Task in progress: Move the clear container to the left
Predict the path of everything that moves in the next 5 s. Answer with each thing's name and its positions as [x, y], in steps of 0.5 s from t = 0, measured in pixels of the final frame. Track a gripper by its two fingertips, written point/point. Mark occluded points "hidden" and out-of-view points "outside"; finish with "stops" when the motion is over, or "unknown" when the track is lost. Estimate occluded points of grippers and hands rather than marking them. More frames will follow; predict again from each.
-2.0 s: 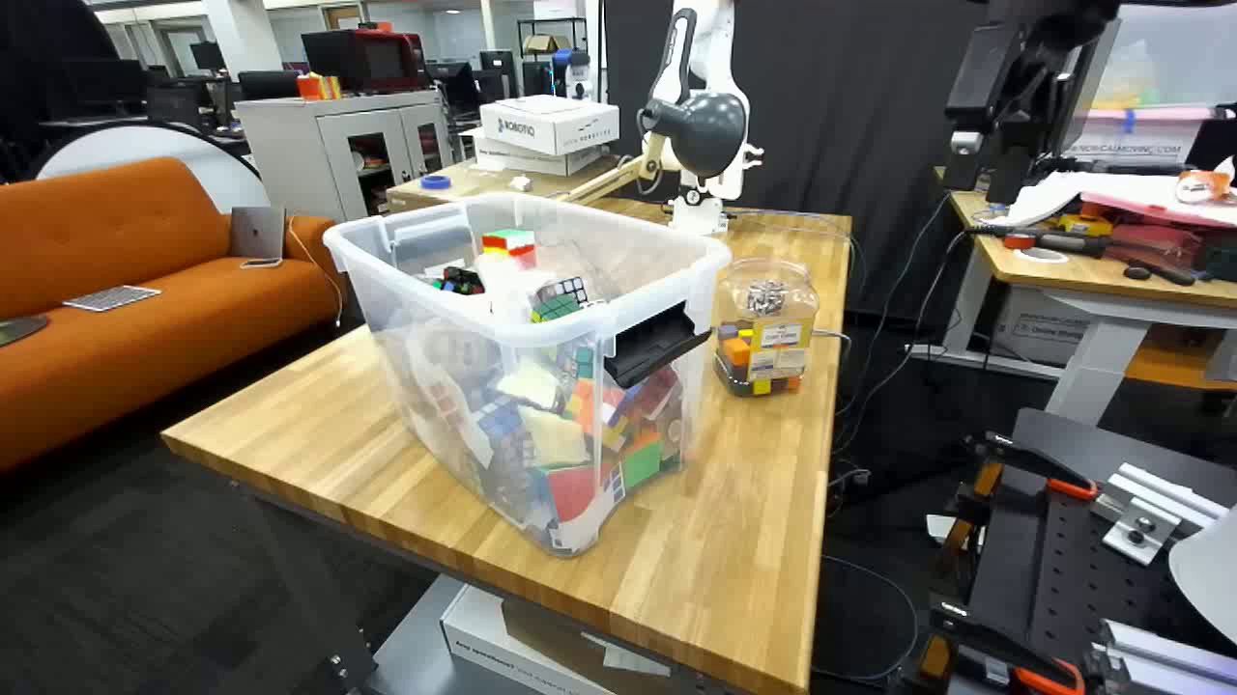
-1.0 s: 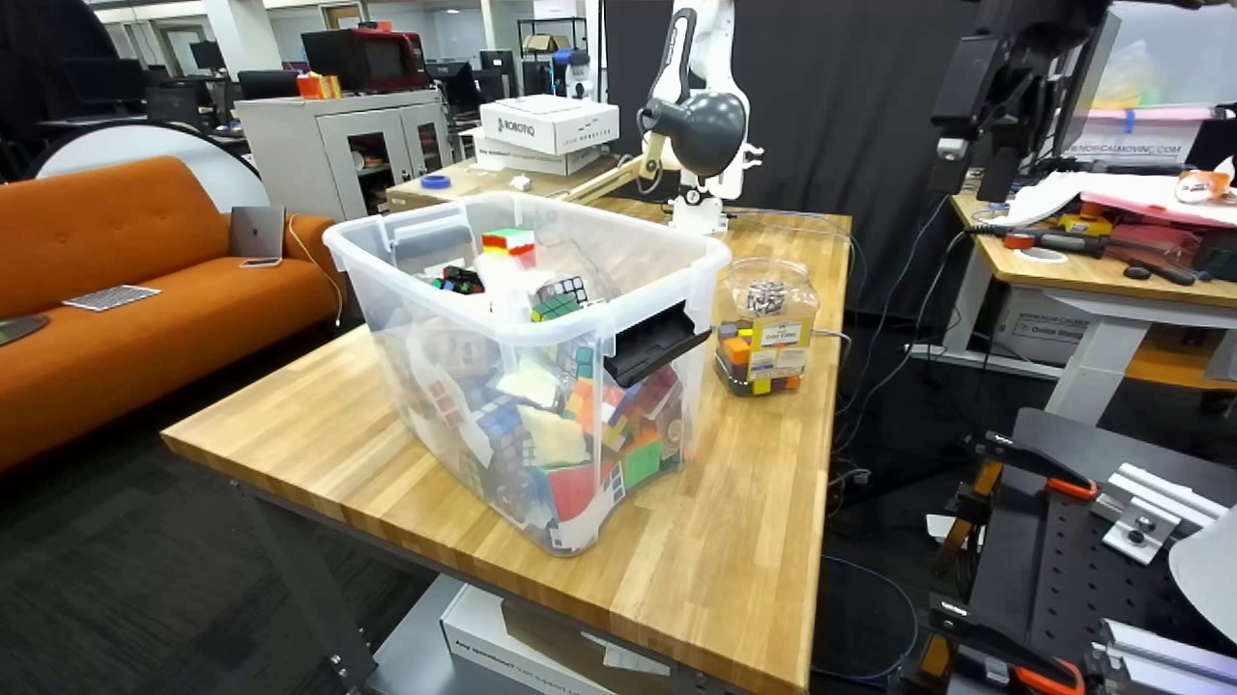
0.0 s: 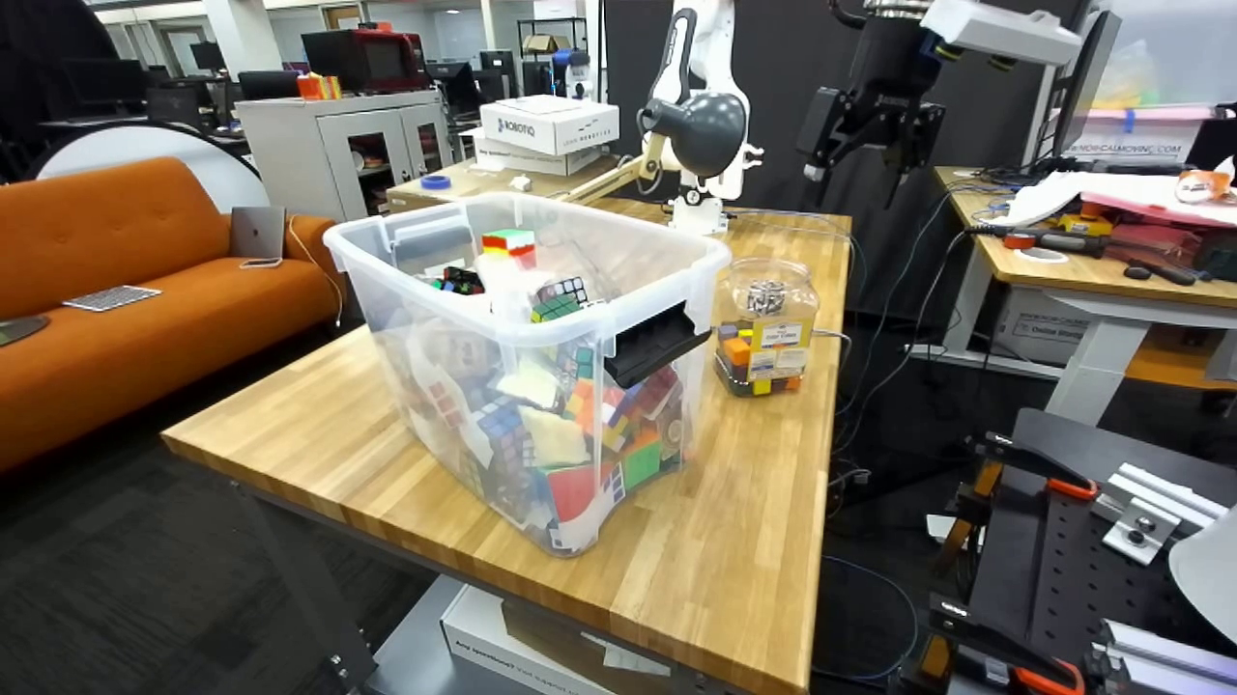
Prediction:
gripper: [875, 205]/[815, 204] [869, 202]/[809, 199] [837, 199]/[780, 194] [836, 194]/[779, 188] [836, 216]/[777, 212] [822, 244]/[763, 244] [834, 263]/[775, 263] [834, 279]/[775, 279] [832, 290]/[786, 291] [814, 295]/[799, 294] [806, 294]/[801, 294]

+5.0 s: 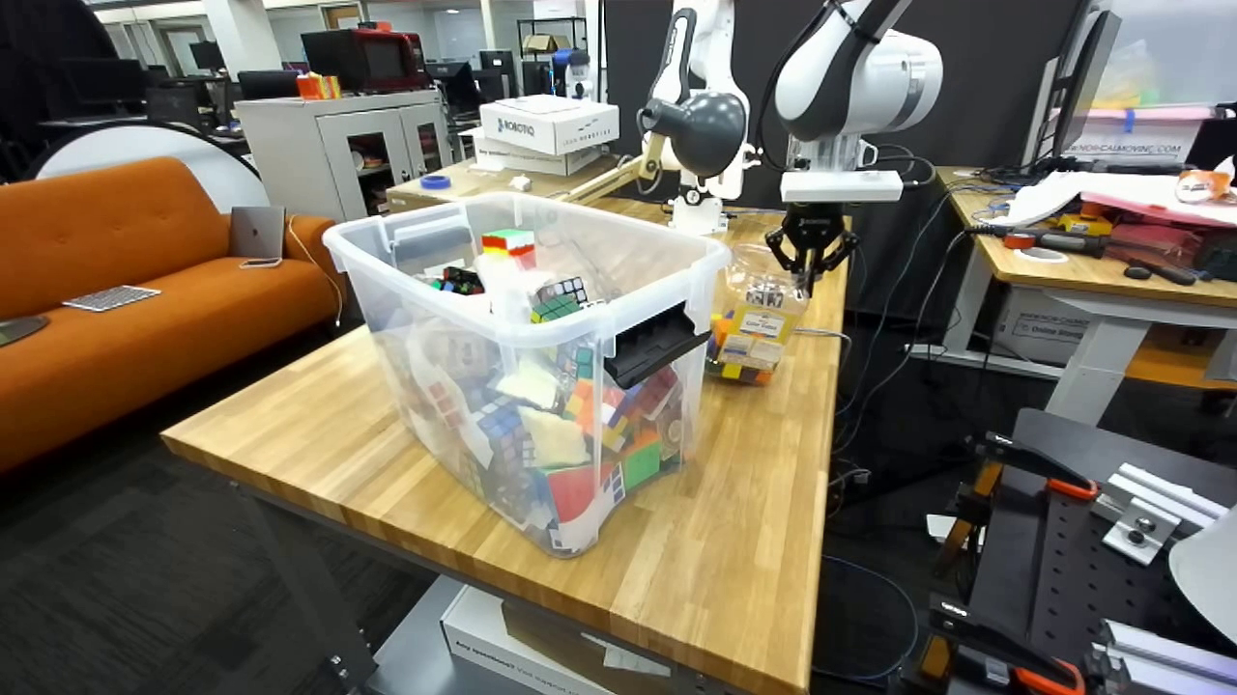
clear plastic jar with colorful blocks: [756, 315] [741, 300] [754, 276] [765, 283] [763, 266] [762, 241] [771, 268] [770, 295] [783, 322] [787, 336] [791, 350]
gripper: [806, 294]/[801, 294] [795, 281]/[790, 281] [808, 254]/[802, 254] [820, 259]/[814, 260] [819, 243]/[813, 244] [816, 208]/[810, 208] [825, 243]/[820, 244] [817, 255]/[812, 257] [825, 278]/[821, 280] [821, 286]/[817, 289] [828, 298]/[825, 301]

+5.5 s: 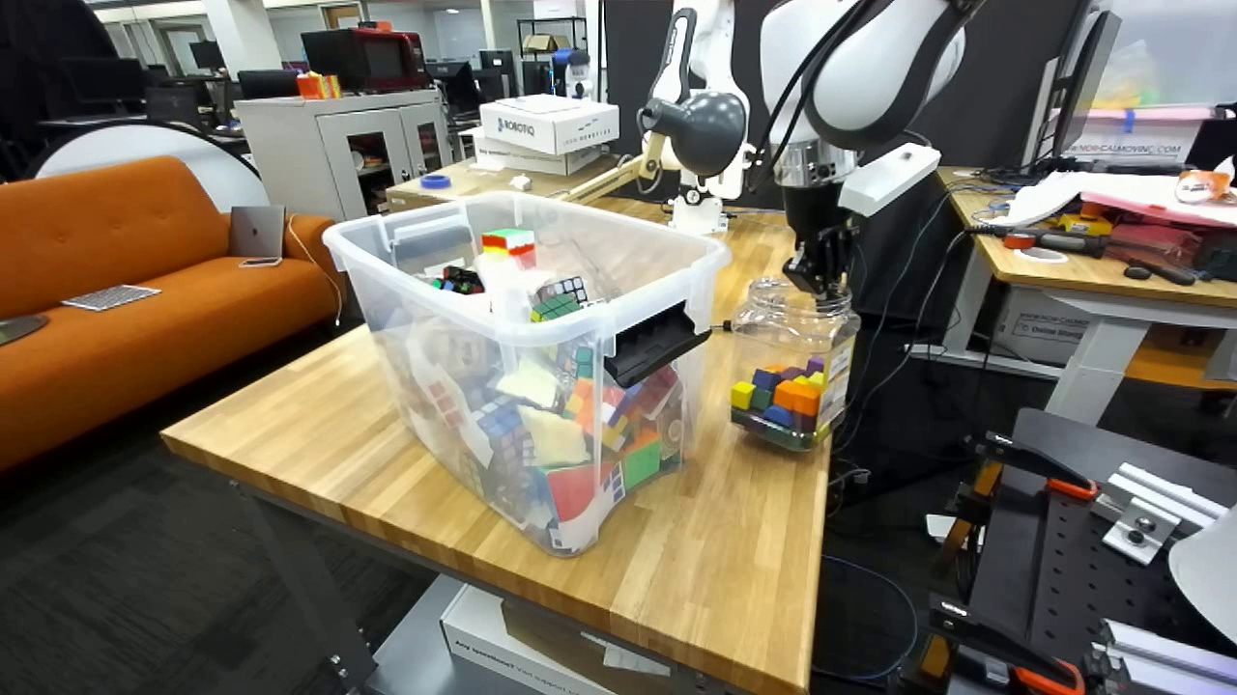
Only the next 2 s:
clear plastic jar with colorful blocks: [794, 363] [793, 383] stops
gripper: [828, 308]/[825, 310] [825, 324]/[822, 327] [823, 316]/[802, 329] [819, 285]/[773, 304] [837, 223]/[785, 232]

